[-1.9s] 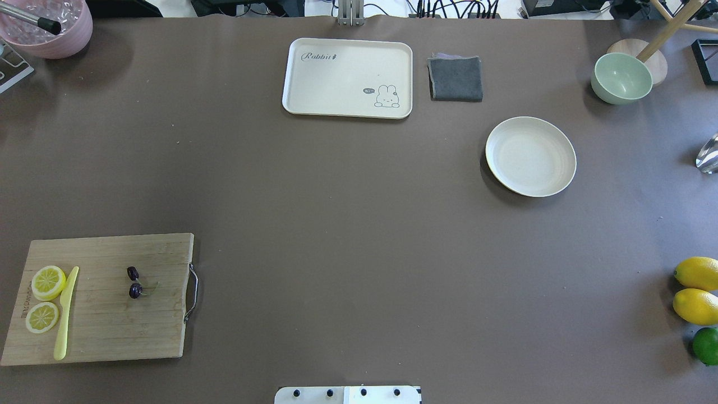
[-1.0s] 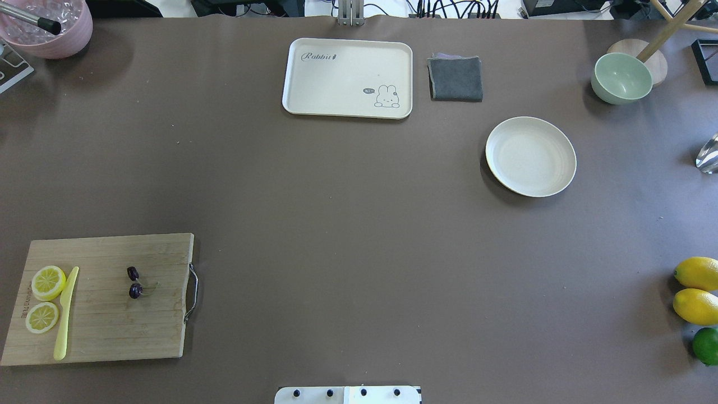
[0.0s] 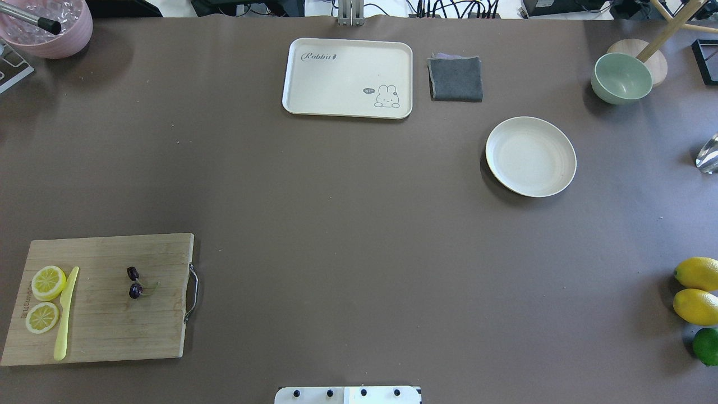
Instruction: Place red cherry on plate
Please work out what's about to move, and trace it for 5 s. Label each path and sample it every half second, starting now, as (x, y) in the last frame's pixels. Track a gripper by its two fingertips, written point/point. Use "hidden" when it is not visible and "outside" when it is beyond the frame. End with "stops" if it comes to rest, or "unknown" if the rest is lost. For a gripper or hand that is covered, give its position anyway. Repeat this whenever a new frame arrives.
round cream plate: (531, 156) (531, 156) (531, 156) (530, 156) (466, 170) (401, 183) (343, 198) (330, 212) stops
robot's left gripper: outside outside outside outside outside outside outside outside outside/(27, 142) (78, 192)/(114, 198) (94, 253)/(134, 257)
robot's right gripper: outside (623, 150)/(663, 153) (574, 168)/(603, 173) (555, 175)/(574, 179) (549, 172)/(551, 173) (462, 179)/(464, 180) (385, 212)/(387, 213) (361, 211)/(374, 217) (375, 168)/(415, 185) (471, 118)/(514, 128) (554, 117)/(601, 120)

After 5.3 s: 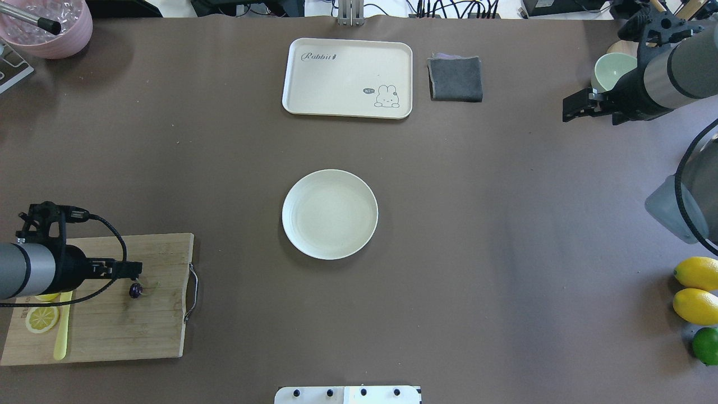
dark red cherry pair: (135, 283) (133, 283) (132, 283) (179, 269) (226, 255) (274, 240) (314, 224) (323, 220) stops
robot's left gripper: (106, 268)/(145, 272) (123, 273)/(138, 274) (128, 274)/(136, 274) (135, 271)/(139, 272) (189, 256)/(193, 256) (283, 226)/(287, 226) (311, 209)/(321, 208) (293, 203)/(332, 200) (253, 180)/(297, 178) (79, 108)/(129, 121) outside
robot's right gripper: (569, 117)/(615, 120) (572, 116)/(618, 119) (572, 116)/(619, 119) (573, 115)/(620, 117) (585, 114)/(632, 117) (625, 115)/(673, 114) (692, 124)/outside outside outside outside outside

